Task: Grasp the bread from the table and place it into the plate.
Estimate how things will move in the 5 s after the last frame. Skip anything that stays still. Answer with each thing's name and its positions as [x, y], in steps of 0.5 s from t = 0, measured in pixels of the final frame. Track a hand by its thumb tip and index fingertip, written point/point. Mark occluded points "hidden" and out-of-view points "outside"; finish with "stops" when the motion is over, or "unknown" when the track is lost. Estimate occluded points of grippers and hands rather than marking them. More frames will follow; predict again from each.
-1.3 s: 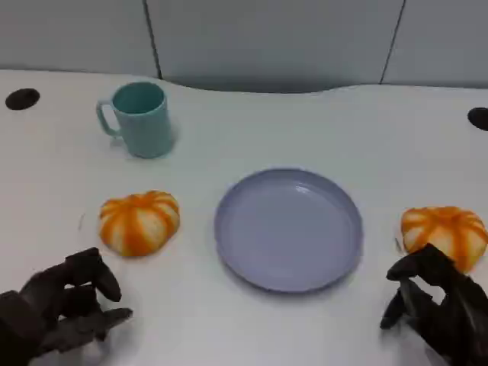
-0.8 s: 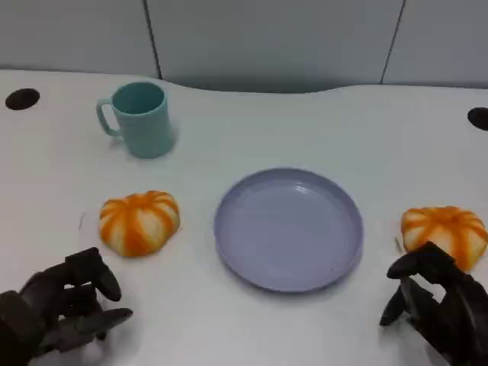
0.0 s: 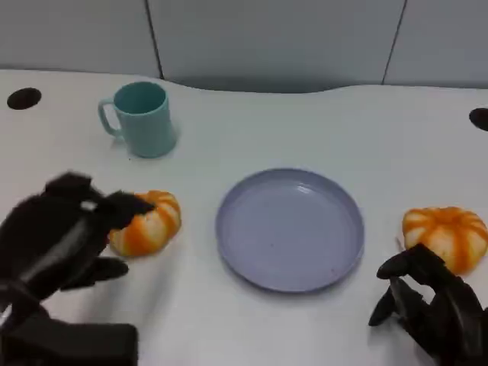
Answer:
orange striped bread bun: [140, 223] [140, 223] [140, 223] [142, 224] [143, 224] [147, 200] [202, 143] [288, 156] [284, 201] [271, 230] [268, 235]
left robot hand: [127, 268]/[154, 206] [127, 256]/[152, 164] [131, 249]/[155, 191] [137, 251]/[162, 195] [142, 249]/[156, 205] [151, 223]/[153, 182] [207, 180]/[206, 125] [284, 194]/[297, 140] [276, 225]/[302, 183] [274, 224]/[320, 162] [260, 204]/[293, 115]
right robot hand: [393, 279]/[378, 275] [388, 278]/[373, 274] [391, 281]/[376, 278] [393, 287]/[378, 283] [395, 284]/[380, 281] [393, 284]/[378, 280] [387, 283]/[373, 279] [384, 281]/[371, 278] [380, 284]/[364, 281] [377, 285]/[362, 282] [381, 281]/[366, 278]

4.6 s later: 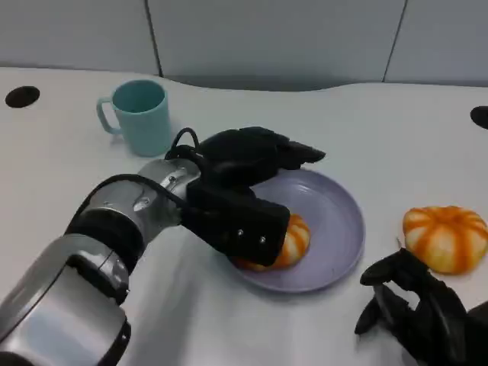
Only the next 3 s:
left robot hand: [274, 223]/[324, 155] [256, 199]/[285, 104] [191, 230]/[195, 179] [126, 261]/[104, 253] [133, 278]/[111, 273] [135, 280]/[112, 277] [135, 282]/[112, 279]
right robot hand: [377, 285]/[361, 282] [382, 280]/[368, 277] [389, 278]/[374, 275] [396, 276]/[380, 273] [402, 278]/[386, 274] [404, 277]/[389, 274] [405, 279]/[390, 275]

